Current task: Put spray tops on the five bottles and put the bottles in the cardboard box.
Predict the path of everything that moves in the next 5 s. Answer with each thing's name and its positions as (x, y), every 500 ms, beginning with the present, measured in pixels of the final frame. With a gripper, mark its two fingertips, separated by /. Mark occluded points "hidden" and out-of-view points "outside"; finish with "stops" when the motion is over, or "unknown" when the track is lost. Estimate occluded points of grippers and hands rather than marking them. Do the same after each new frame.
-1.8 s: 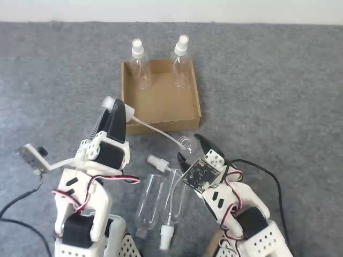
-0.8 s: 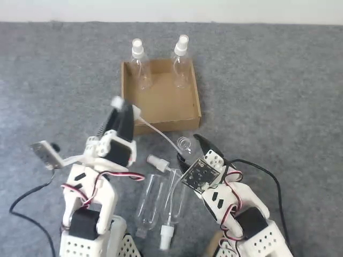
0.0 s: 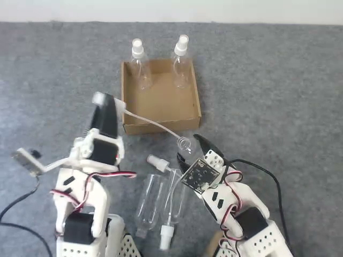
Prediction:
white spray top with tube: (130, 113) (145, 125) (160, 136) (171, 147) (176, 151) (178, 151) (176, 147) (175, 144) (174, 143) (174, 142) (177, 136)
clear plastic bottle: (195, 157) (193, 159) (190, 161) (188, 163) (187, 164) (187, 163) (187, 160) (186, 158) (186, 157) (185, 157) (189, 151)
white spray top with tube: (169, 220) (169, 220) (169, 220) (168, 224) (167, 227) (166, 227) stops
clear plastic bottle: (176, 197) (176, 197) (176, 197) (175, 200) (174, 202) (174, 203) (174, 203) (173, 204) stops
left gripper: (100, 103)/(108, 94) (117, 109)/(127, 102) (135, 116)/(147, 111) (151, 124)/(163, 121) (160, 130)/(172, 130) (163, 131)/(175, 132) (159, 127)/(171, 127) (157, 125)/(169, 124) (156, 124)/(169, 123) (155, 123)/(168, 122) (151, 128)/(178, 127)
right gripper: (178, 153)/(194, 134) (175, 156)/(191, 137) (173, 158)/(188, 139) (171, 163)/(186, 143) (170, 165)/(185, 145) (170, 163)/(185, 143) (168, 159)/(183, 138) (166, 157)/(182, 136) (165, 157)/(182, 136) (165, 157)/(182, 137) (170, 153)/(187, 132)

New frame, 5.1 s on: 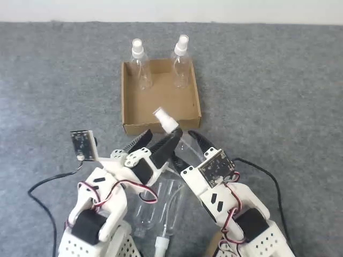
white spray top with tube: (177, 134) (172, 129) (155, 135) (149, 148) (148, 150) (156, 142) (170, 129) (189, 112) (185, 108) stops
clear plastic bottle: (190, 150) (185, 146) (171, 151) (165, 161) (165, 162) (170, 154) (182, 143) (197, 130) (192, 125) (188, 121) (186, 116)
left gripper: (150, 129)/(181, 128) (119, 122)/(145, 112) (92, 114)/(115, 95) (107, 111)/(133, 99) (108, 112)/(136, 100) (117, 116)/(142, 111) (122, 121)/(148, 117) (126, 128)/(155, 121) (140, 141)/(172, 139) (156, 143)/(185, 149) (152, 137)/(180, 141)
right gripper: (171, 152)/(188, 131) (165, 145)/(184, 124) (148, 147)/(171, 125) (139, 157)/(157, 134) (139, 158)/(155, 135) (146, 150)/(165, 128) (158, 136)/(183, 117) (173, 117)/(205, 101) (170, 113)/(197, 95) (168, 110)/(193, 94) (167, 110)/(192, 95)

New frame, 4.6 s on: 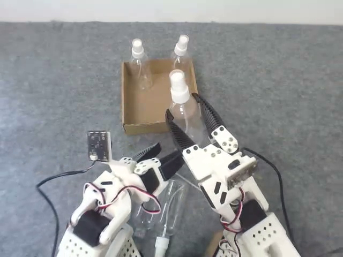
white spray top with tube: (182, 105) (185, 107) (188, 110) (184, 111) (177, 97) (170, 83) (160, 82) (152, 80) (144, 77) (138, 80) (136, 81)
clear plastic bottle: (188, 120) (185, 115) (183, 111) (180, 112) (174, 99) (168, 87) (161, 88) (154, 88) (147, 85) (140, 88) (138, 90)
left gripper: (160, 143)/(188, 151) (150, 135)/(178, 138) (140, 128)/(168, 125) (89, 118)/(115, 102) (85, 116)/(111, 100) (81, 114)/(106, 97) (80, 114)/(106, 97) (73, 114)/(98, 96) (60, 116)/(83, 95) (54, 117)/(77, 95) (53, 118)/(76, 95)
right gripper: (167, 109)/(192, 93) (167, 111)/(192, 95) (168, 112)/(192, 97) (166, 114)/(190, 98) (159, 100)/(184, 83) (152, 86)/(179, 68) (145, 84)/(169, 68) (138, 82)/(159, 68) (132, 78)/(151, 64) (126, 81)/(145, 67) (122, 84)/(142, 71)

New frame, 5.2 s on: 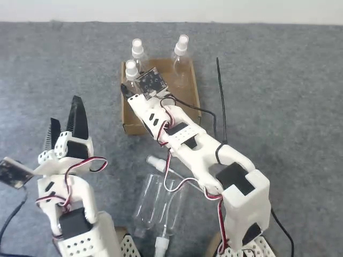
right gripper: (121, 84)/(141, 72) (121, 85)/(140, 73) (121, 84)/(139, 72) (120, 84)/(138, 72) (121, 87)/(141, 74) (121, 90)/(144, 77) (122, 92)/(145, 78) (126, 98)/(150, 81) (127, 99)/(152, 82) (130, 99)/(156, 83) (135, 105)/(161, 89)

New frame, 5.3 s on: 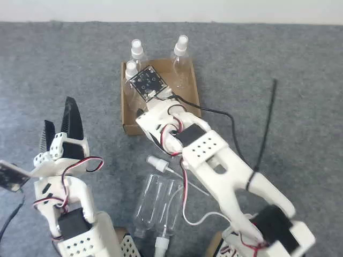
white spray top with tube: (165, 229) (165, 229) (165, 229) (165, 229) (165, 229) (172, 233) (173, 235) (174, 212) (175, 184) (176, 156) (191, 143)
clear plastic bottle: (173, 206) (173, 206) (173, 206) (173, 206) (173, 206) (176, 210) (174, 211) (179, 190) (185, 162) (191, 135) (206, 125)
right gripper: (139, 109)/(165, 94) (146, 132)/(171, 119) (152, 156)/(178, 144) (158, 179)/(185, 169) (159, 194)/(186, 185) (162, 201)/(188, 193) (162, 202)/(186, 196) (169, 180)/(192, 175) (176, 152)/(202, 148) (184, 124)/(211, 121) (196, 120)/(227, 118)

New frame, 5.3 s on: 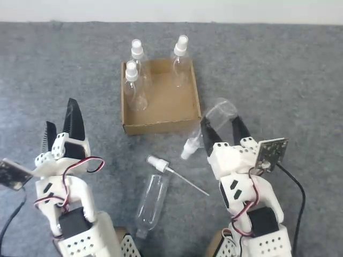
white spray top with tube: (199, 135) (214, 140) (215, 140) (217, 141) (217, 141) (217, 141) (218, 141) (220, 142) (220, 142) (219, 148) (218, 154)
clear plastic bottle: (215, 119) (227, 124) (231, 124) (234, 126) (234, 126) (235, 126) (237, 129) (240, 132) (240, 132) (239, 141) (238, 150)
right gripper: (204, 117)/(237, 116) (222, 123)/(260, 124) (227, 123)/(247, 123) (228, 122)/(237, 121) (231, 123)/(244, 120) (234, 118)/(250, 122) (240, 117)/(254, 129) (250, 119)/(258, 137) (249, 118)/(257, 138) (243, 128)/(249, 149) (238, 138)/(241, 159)

